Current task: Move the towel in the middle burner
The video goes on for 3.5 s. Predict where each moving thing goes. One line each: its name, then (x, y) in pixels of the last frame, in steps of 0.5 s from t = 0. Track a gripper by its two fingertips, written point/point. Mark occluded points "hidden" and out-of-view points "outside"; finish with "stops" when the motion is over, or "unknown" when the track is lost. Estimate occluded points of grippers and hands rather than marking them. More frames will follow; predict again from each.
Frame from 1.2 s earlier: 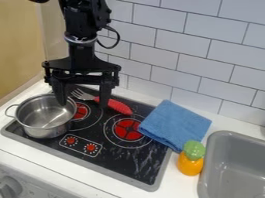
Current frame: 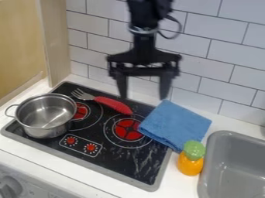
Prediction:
blue towel: (175, 126) (175, 126) (175, 126) (175, 126) (161, 130) (142, 134) (113, 141) (95, 146)
black robot gripper: (124, 99)/(163, 99) (151, 105)/(186, 106) (153, 120)/(185, 122) (150, 130)/(181, 132) (134, 135)/(166, 136) (110, 140)/(144, 140) (74, 150)/(111, 148) (52, 157)/(91, 152)

